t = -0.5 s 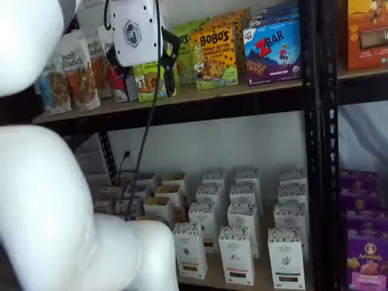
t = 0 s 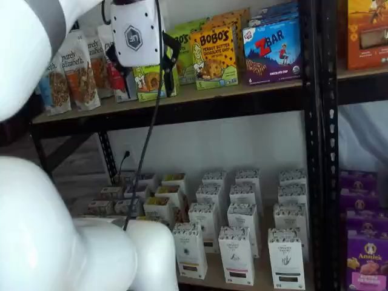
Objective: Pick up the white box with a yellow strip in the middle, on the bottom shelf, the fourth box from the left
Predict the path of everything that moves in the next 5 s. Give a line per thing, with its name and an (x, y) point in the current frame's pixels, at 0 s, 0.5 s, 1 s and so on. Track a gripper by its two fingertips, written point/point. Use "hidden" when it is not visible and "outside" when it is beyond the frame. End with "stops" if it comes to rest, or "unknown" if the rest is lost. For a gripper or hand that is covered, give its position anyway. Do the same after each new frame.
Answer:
white gripper with black fingers: (130, 99)/(169, 96) (132, 109)/(170, 108) (133, 119)/(170, 120) (138, 138)/(173, 138) (143, 159)/(176, 158) (146, 175)/(178, 175) (148, 187)/(177, 187) (151, 196)/(179, 198) (154, 203)/(182, 206) (157, 208)/(184, 211) (161, 213)/(187, 215)

